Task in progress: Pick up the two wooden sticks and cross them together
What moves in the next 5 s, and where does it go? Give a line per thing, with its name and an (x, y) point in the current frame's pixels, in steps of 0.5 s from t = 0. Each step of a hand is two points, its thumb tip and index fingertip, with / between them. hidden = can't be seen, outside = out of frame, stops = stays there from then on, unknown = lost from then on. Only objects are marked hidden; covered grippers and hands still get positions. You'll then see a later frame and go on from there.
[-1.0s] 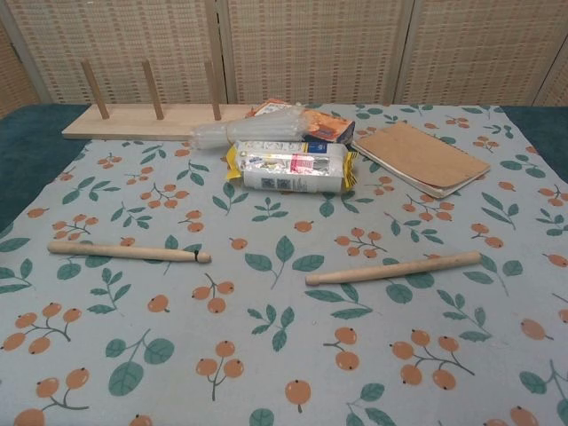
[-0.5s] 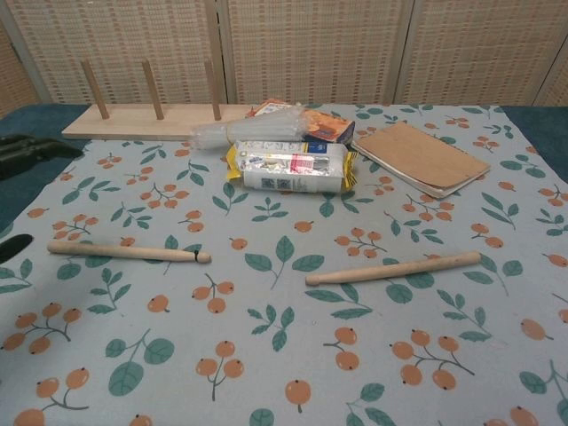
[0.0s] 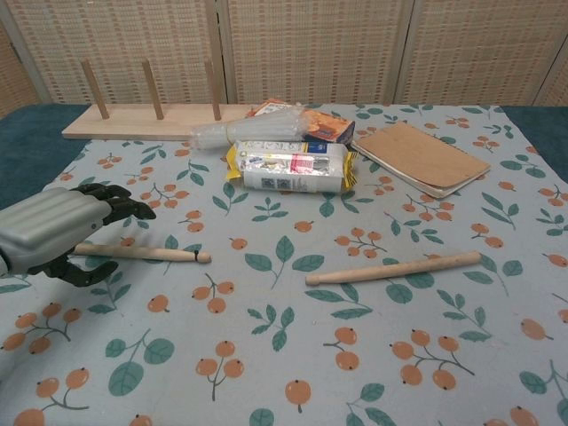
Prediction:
wooden drumstick with black band: (130, 253) (129, 254) (126, 255) (122, 235) (102, 201) (79, 196) (76, 201) (75, 204) (72, 206) (76, 189) (118, 164)
plain wooden drumstick: (394, 270) (394, 270) (394, 270) (394, 270) (394, 270) (394, 270) (394, 270) (395, 275) (398, 281) (387, 250) (336, 170)
left robot hand: (116, 264)/(154, 217) (103, 267)/(122, 246) (102, 260)/(110, 251) (98, 244)/(103, 233) (77, 217)/(83, 202) (53, 214)/(59, 199) (51, 218)/(56, 202) (50, 221)/(55, 206) (48, 223)/(54, 207) (53, 207)/(58, 192) (94, 188)/(97, 173)
right robot hand: outside outside outside outside outside (459, 250)/(424, 219) (443, 276)/(414, 253) (437, 283)/(418, 267) (437, 285)/(423, 272) (428, 262)/(416, 245) (382, 197)/(372, 176)

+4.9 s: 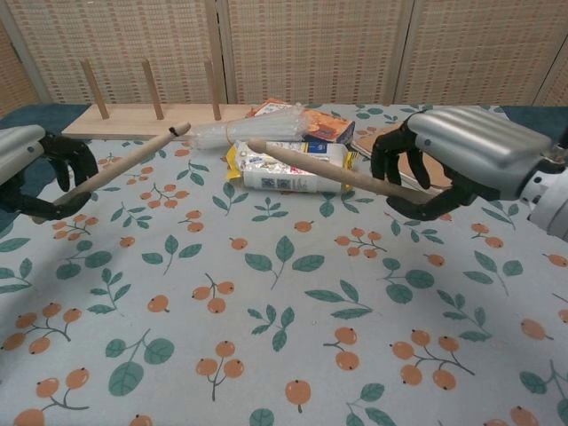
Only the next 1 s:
wooden drumstick with black band: (112, 172) (140, 131) (176, 147)
plain wooden drumstick: (343, 176) (304, 146) (309, 148)
left robot hand: (89, 194)/(92, 180) (116, 161)/(118, 145) (145, 176)/(150, 158)
right robot hand: (389, 201)/(379, 179) (353, 181)/(345, 162) (360, 183)/(346, 164)

